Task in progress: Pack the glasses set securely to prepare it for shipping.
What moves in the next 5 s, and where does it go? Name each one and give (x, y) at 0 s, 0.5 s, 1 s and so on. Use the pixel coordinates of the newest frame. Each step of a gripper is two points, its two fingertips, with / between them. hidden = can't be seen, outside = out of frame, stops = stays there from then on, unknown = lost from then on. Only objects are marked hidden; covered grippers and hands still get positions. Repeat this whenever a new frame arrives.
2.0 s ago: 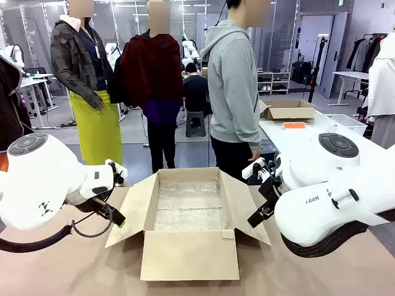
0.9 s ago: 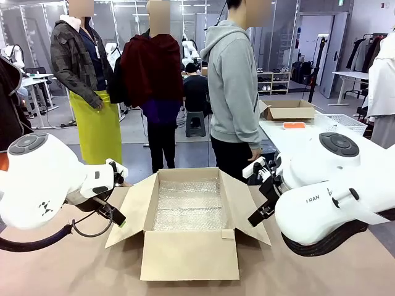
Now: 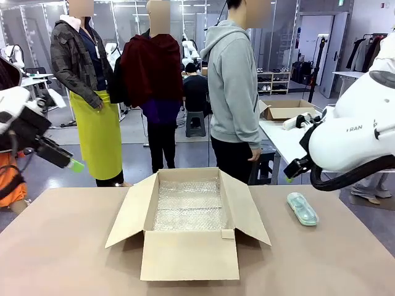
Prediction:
green glasses case: (302, 209) (302, 209) (302, 209) (302, 209) (302, 209) (302, 209) (302, 209) (303, 209) (305, 202) (301, 186) (279, 176)
pink glasses case: (294, 125) (294, 125) (291, 123) (285, 117) (285, 106) (281, 103) (284, 102) (282, 102) (283, 105) (283, 110) hidden
robot's left gripper: (84, 171)/(74, 159) (65, 166)/(57, 152) stops
robot's right gripper: (311, 172)/(287, 180) (322, 176)/(297, 181) (320, 182)/(295, 186) (318, 184)/(294, 187) (314, 188)/(291, 191) (317, 201)/(294, 203) (316, 208)/(293, 210) (311, 213)/(296, 214) (309, 212)/(298, 213) (305, 187)/(291, 189) (281, 178)/(273, 186)

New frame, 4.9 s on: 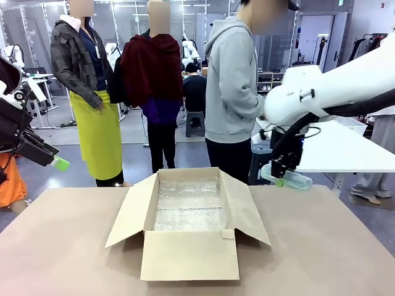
green glasses case: (286, 177) (252, 173) (231, 176) (222, 178) (204, 182) (196, 189) (194, 195) (193, 199) stops
robot's right gripper: (288, 180)/(278, 186) (249, 174)/(246, 183) (222, 179)/(222, 188) (222, 179)/(221, 188) (205, 182)/(205, 191) (187, 192)/(187, 201) (192, 197)/(192, 205) (193, 194)/(193, 205) (192, 191)/(191, 202) stops

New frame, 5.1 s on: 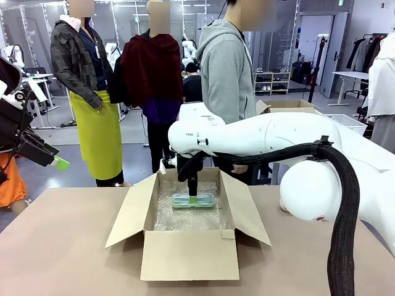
robot's right gripper: (192, 191)/(192, 202) (191, 171)/(189, 183) (212, 156)/(207, 167) (265, 159)/(252, 170) (311, 168)/(291, 175) (321, 182)/(299, 187) (320, 181)/(298, 186) (318, 181)/(297, 186) (316, 182)/(296, 187) (315, 178)/(304, 189) (308, 182)/(315, 195)

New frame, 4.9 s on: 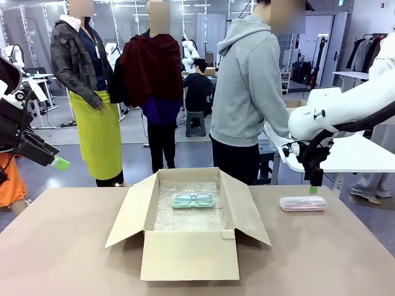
pink glasses case: (302, 203) (302, 203) (302, 203) (302, 203) (302, 202) (302, 186) (302, 178) (301, 178) (281, 169) (241, 172) (203, 185)
robot's right gripper: (309, 182)/(313, 194) (305, 186)/(313, 199) (301, 194)/(308, 207) (301, 203)/(306, 214) (302, 206)/(304, 210) (303, 189)/(306, 198) (298, 180)/(301, 189) (300, 179)/(302, 188) (282, 166)/(285, 176) (239, 173)/(243, 183) (200, 186)/(202, 196)

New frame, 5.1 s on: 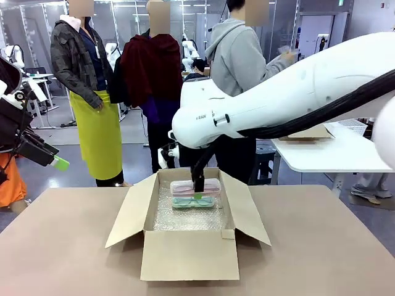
pink glasses case: (196, 187) (194, 202) (194, 212) (194, 217) stops
robot's left gripper: (67, 167)/(59, 154) (67, 167)/(59, 154) (67, 167)/(59, 154) (67, 167)/(59, 154) (67, 167)/(59, 154) (67, 167)/(59, 154) (67, 167)/(59, 154) (83, 178)/(73, 176) (96, 176)/(90, 184) (103, 183)/(98, 192) (107, 188)/(100, 196)
robot's right gripper: (196, 187)/(198, 198) (194, 203)/(195, 212) (194, 211)/(196, 221) (194, 208)/(196, 222) (194, 206)/(196, 220) (194, 206)/(196, 221) (194, 206)/(196, 221) (196, 185)/(195, 199) (234, 152)/(224, 166) (295, 160)/(276, 173) (298, 163)/(279, 175)

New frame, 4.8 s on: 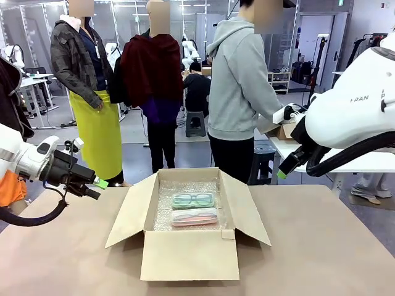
robot's left gripper: (108, 188)/(101, 197) (107, 187)/(100, 196) (109, 194)/(102, 205) (122, 202)/(113, 214) (130, 203)/(122, 217) (125, 197)/(120, 214) (119, 193)/(118, 211) (121, 195)/(121, 209) (123, 201)/(123, 204) stops

